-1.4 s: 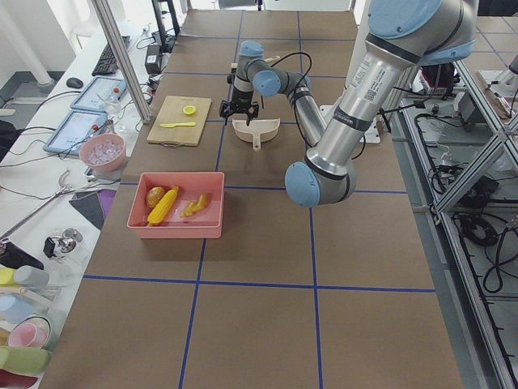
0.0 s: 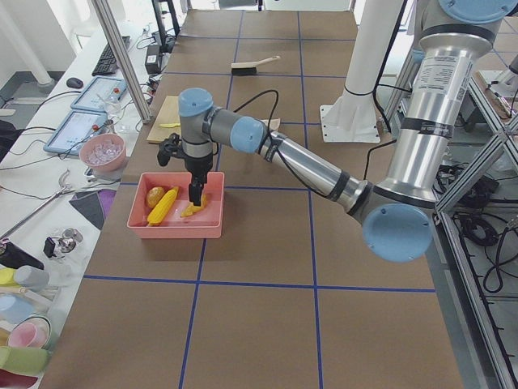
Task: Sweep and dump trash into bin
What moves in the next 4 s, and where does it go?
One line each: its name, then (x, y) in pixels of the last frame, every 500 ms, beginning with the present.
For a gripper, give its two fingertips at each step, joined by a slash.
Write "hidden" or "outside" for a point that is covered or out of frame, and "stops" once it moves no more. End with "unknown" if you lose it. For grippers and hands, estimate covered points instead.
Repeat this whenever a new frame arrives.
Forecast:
robot's left gripper: (198, 205)/(204, 184) (227, 254)/(226, 228) (242, 270)/(237, 242) (250, 281)/(242, 253) (243, 290)/(239, 260) (237, 289)/(235, 258) stops

